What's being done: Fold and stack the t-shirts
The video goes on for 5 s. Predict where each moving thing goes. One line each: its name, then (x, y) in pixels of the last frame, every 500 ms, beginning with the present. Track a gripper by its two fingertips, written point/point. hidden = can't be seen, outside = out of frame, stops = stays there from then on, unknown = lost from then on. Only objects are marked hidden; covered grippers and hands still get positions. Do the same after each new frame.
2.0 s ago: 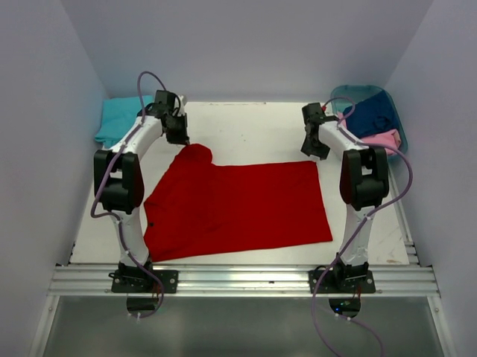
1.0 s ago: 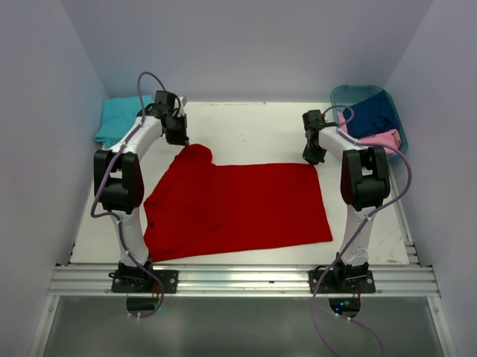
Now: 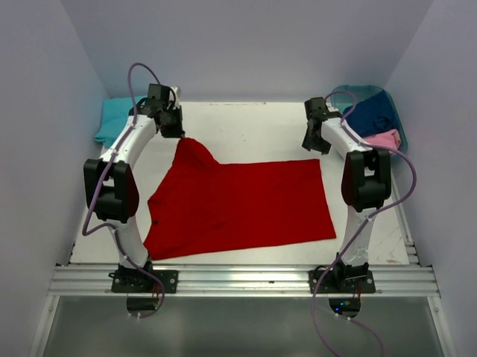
red t-shirt: (232, 203) (232, 203) (232, 203) (233, 200) (236, 204) (238, 214) stops
robot's left gripper: (184, 136)/(184, 136) (184, 138)/(184, 138) (184, 139)/(184, 139) (178, 128)/(178, 128) (170, 154)/(170, 154) (171, 186)/(171, 186) (172, 204)/(172, 204) (167, 208)/(167, 208) (151, 207)/(179, 203) (172, 208)/(196, 202) (172, 215)/(196, 209)
robot's right gripper: (311, 150)/(322, 153) (313, 158)/(320, 160) (318, 161)/(318, 161) (322, 154)/(322, 154) (329, 161)/(329, 161) (331, 180)/(331, 180) (328, 188)/(328, 188) (328, 190)/(328, 190) (322, 187)/(339, 191) (316, 184)/(316, 184) (306, 194)/(306, 194)

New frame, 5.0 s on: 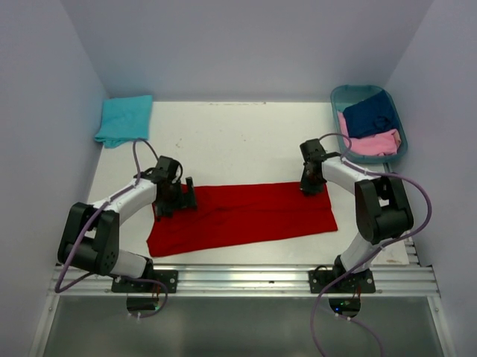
red t-shirt: (238, 216) (241, 200) (243, 188) (240, 189) (235, 194) stops
robot's left gripper: (173, 215)/(196, 209) (180, 190)/(203, 184) (202, 143)/(222, 137) (219, 131)/(234, 124) (228, 129)/(239, 120) (211, 96)/(225, 90) (197, 136)/(219, 136) (192, 165)/(215, 166) (185, 169)/(209, 170) (183, 177)/(207, 178) (182, 180)/(206, 181)
robot's right gripper: (306, 194)/(306, 194) (306, 195)/(306, 195) (298, 213)/(298, 213) (280, 232)/(280, 232) (257, 247)/(257, 247) (227, 224)/(247, 219) (239, 135)/(255, 134) (237, 140)/(244, 140) (240, 149)/(247, 149) (241, 151)/(242, 151) (236, 151)/(240, 151)

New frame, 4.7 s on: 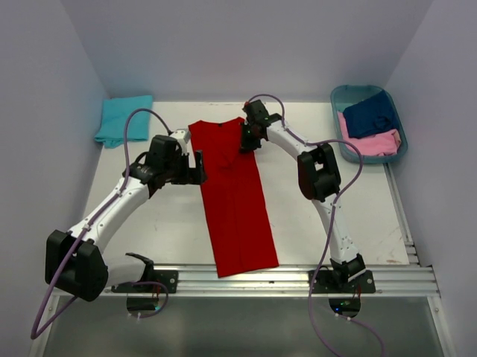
robot's left gripper: (182, 177)/(207, 177) (182, 180)/(206, 180) (181, 181)/(205, 182) (181, 181)/(205, 181) (180, 181)/(204, 182) (179, 181)/(204, 182) (179, 181)/(204, 182) (179, 181)/(204, 182) (179, 183)/(203, 183) (179, 184)/(204, 184) (189, 166)/(209, 164)
robot's right gripper: (240, 152)/(240, 152) (235, 149)/(238, 149) (232, 150)/(237, 150) (232, 154)/(235, 154) (232, 154)/(237, 154) (234, 155)/(239, 155) (237, 155)/(237, 155) (230, 159)/(230, 159) (214, 164)/(214, 164) (207, 175)/(219, 170) (218, 163)/(218, 163)

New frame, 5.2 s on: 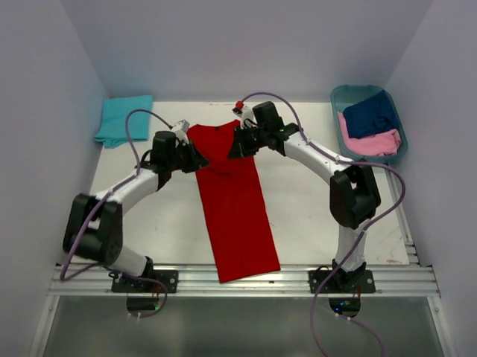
red t-shirt: (233, 200) (233, 200) (233, 200) (233, 200) (232, 202) (232, 202) (232, 202) (232, 200) (233, 189) (234, 184) (235, 184)
robot's left gripper: (209, 163)/(209, 163) (227, 145)/(227, 145) (226, 147)/(226, 147) (220, 161)/(220, 161) (215, 166)/(215, 166) (211, 176)/(211, 176) (204, 153)/(204, 153) (202, 176)/(202, 176) (213, 152)/(213, 152) (208, 140)/(213, 139) (196, 225)/(211, 219)
robot's right gripper: (229, 157)/(229, 157) (249, 165)/(249, 165) (247, 166)/(247, 166) (249, 167)/(249, 167) (250, 169)/(250, 169) (250, 169)/(250, 169) (254, 173)/(254, 173) (264, 177)/(264, 177) (272, 175)/(272, 175) (277, 178)/(277, 178) (256, 224)/(273, 222)

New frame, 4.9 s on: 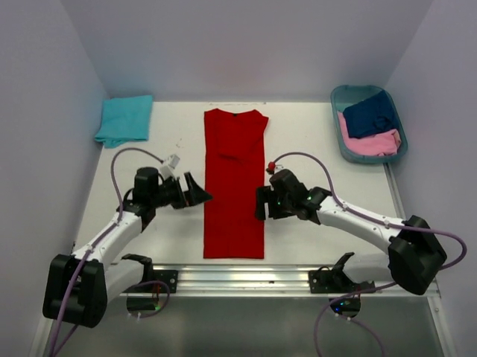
red t-shirt: (235, 184) (235, 184) (235, 185) (235, 186) (235, 186) (235, 181) (236, 172) (236, 165) (236, 162) (236, 158) (236, 155)
robot's left gripper: (197, 200)/(212, 197) (201, 252)/(212, 248) (205, 260)/(211, 257) (205, 261)/(211, 258) (206, 259)/(207, 258) (207, 240)/(207, 240) (213, 210)/(213, 210) (219, 191)/(220, 191) (212, 182)/(213, 182) (215, 170)/(216, 170) (202, 137)/(219, 130)
robot's right gripper: (256, 215)/(274, 212) (257, 245)/(272, 244) (256, 250)/(259, 250) (258, 258)/(272, 259) (259, 259)/(259, 259) (261, 248)/(261, 248) (264, 222)/(264, 222) (263, 191)/(263, 191) (260, 181)/(260, 181) (257, 166)/(257, 166) (255, 146)/(279, 145)

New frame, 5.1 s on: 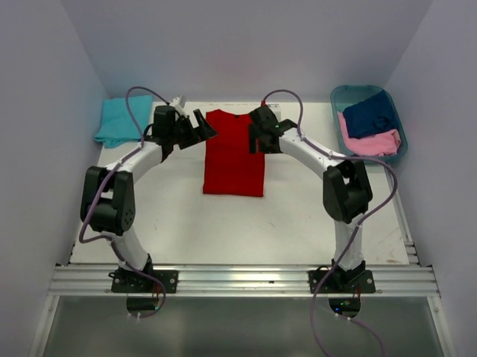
red t-shirt: (236, 154) (236, 154) (236, 154) (236, 154) (236, 154) (235, 159) (231, 177) (234, 199) (235, 201) (236, 191) (236, 178)
robot's left gripper: (199, 140)/(217, 134) (197, 184)/(215, 176) (201, 185)/(217, 177) (201, 190)/(218, 183) (207, 194)/(216, 190) (211, 201)/(211, 201) (207, 228)/(207, 228) (205, 237)/(205, 237) (200, 225)/(201, 225) (209, 183)/(210, 183) (202, 151)/(212, 146)
robot's right gripper: (258, 150)/(282, 149) (261, 182)/(283, 184) (253, 186)/(270, 190) (256, 190)/(267, 194) (262, 194)/(264, 195) (263, 197)/(263, 197) (268, 216)/(268, 216) (270, 242)/(270, 242) (266, 220)/(266, 220) (270, 178)/(270, 178) (245, 137)/(264, 137)

